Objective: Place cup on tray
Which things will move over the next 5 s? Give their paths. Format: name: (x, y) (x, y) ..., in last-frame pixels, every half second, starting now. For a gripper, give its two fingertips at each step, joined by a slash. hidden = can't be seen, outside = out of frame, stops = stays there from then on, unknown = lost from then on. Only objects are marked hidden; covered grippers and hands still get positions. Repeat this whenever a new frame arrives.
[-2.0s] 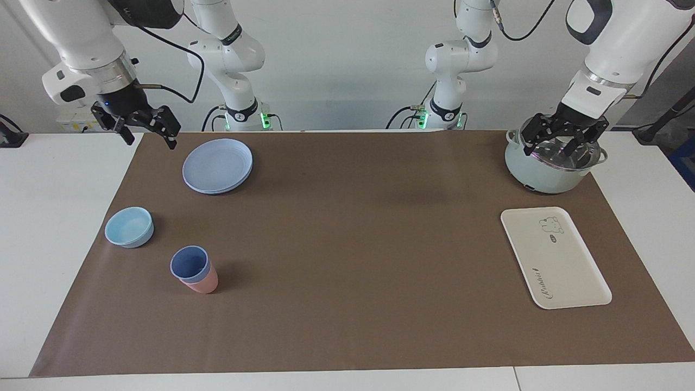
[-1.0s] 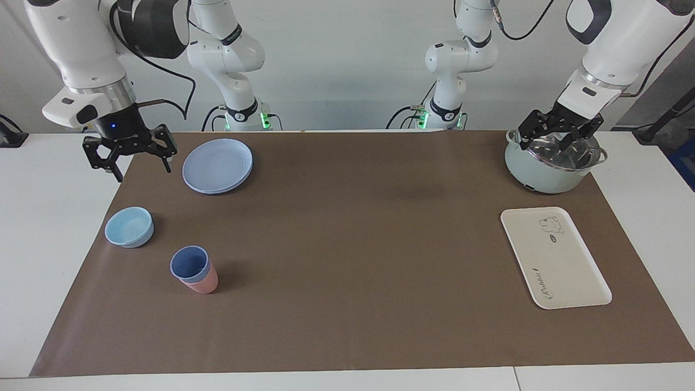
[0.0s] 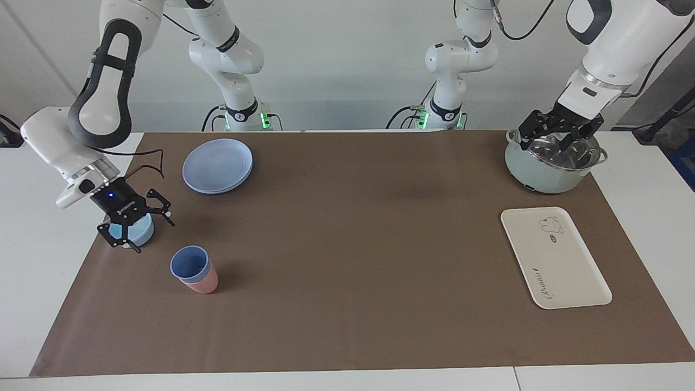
blue cup: (193, 268) (193, 268) (193, 268) (193, 268) (192, 269) (194, 269) (193, 271) (196, 263) (212, 223) (257, 202) (278, 189)
pink cup: (198, 274) (198, 274) (198, 274) (198, 274) (198, 275) (198, 275) (197, 277) (198, 269) (210, 227) (247, 205) (261, 193)
robot's left gripper: (525, 147)/(561, 147) (525, 147)/(562, 147) (527, 147)/(563, 147) (527, 147)/(564, 147) (525, 146)/(561, 146) (526, 146)/(563, 146) (526, 146)/(562, 146) (520, 147)/(556, 147) (452, 160)/(482, 163) (354, 163)/(378, 174) (313, 192)/(331, 199)
robot's right gripper: (141, 251)/(173, 227) (160, 263)/(187, 238) (173, 274)/(200, 249) (182, 278)/(208, 252) (179, 284)/(206, 259) (189, 287)/(216, 261) (191, 288)/(215, 266) (189, 284)/(215, 261) (200, 242)/(226, 219) (240, 218)/(263, 198) (261, 204)/(281, 184)

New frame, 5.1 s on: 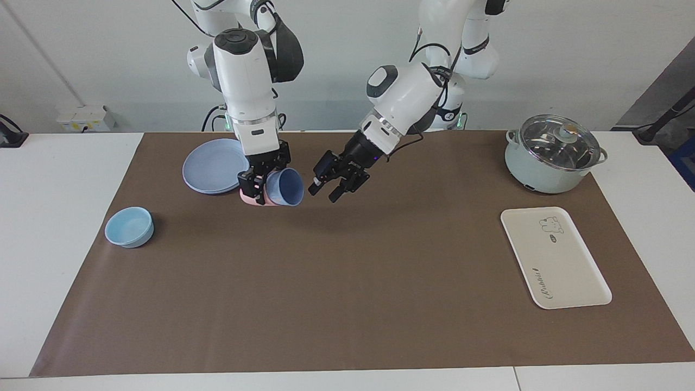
blue cup: (280, 188) (281, 187) (282, 185) (297, 187) (356, 202) (451, 231) (532, 236) (574, 236) (571, 245) stops
pink cup: (263, 191) (265, 189) (265, 189) (266, 189) (263, 193) (244, 204) (214, 227) (204, 256) (202, 265) (201, 271) (201, 273)
robot's left gripper: (312, 192)/(330, 200) (292, 191)/(308, 197) (296, 194)/(299, 195) (303, 194)/(305, 195) (368, 208)/(370, 208) (466, 239)/(468, 239) (555, 238)/(558, 239) (594, 237)/(597, 237) (590, 247)/(592, 247) (586, 247)/(606, 247) (581, 226)/(613, 231)
robot's right gripper: (262, 203)/(281, 184) (266, 201)/(283, 182) (265, 201)/(283, 182) (265, 202)/(283, 183) (264, 203)/(282, 184) (239, 215)/(263, 196) (199, 242)/(228, 221) (192, 268)/(220, 248) (191, 276)/(218, 258) (191, 282)/(218, 264) (185, 282)/(217, 261)

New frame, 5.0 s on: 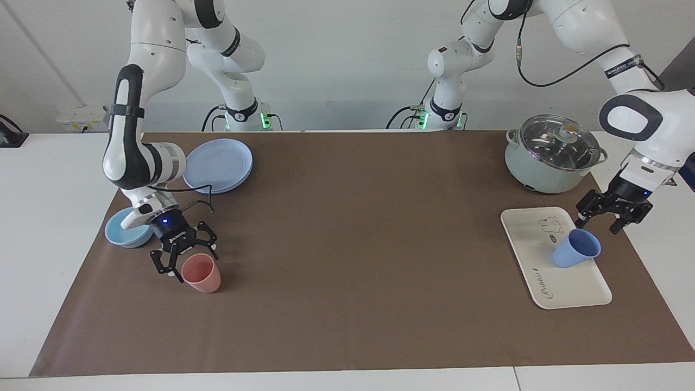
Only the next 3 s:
robot's left gripper: (581, 227)/(613, 232) (562, 193)/(598, 198) (540, 163)/(581, 167) (536, 148)/(575, 149) (534, 149)/(571, 151) (534, 148)/(572, 150) (535, 144)/(572, 144)
robot's right gripper: (185, 282)/(217, 261) (174, 264)/(210, 244) (167, 244)/(202, 221) (166, 206)/(206, 192) (155, 152)/(196, 152) (141, 146)/(182, 148) (142, 145)/(183, 147)

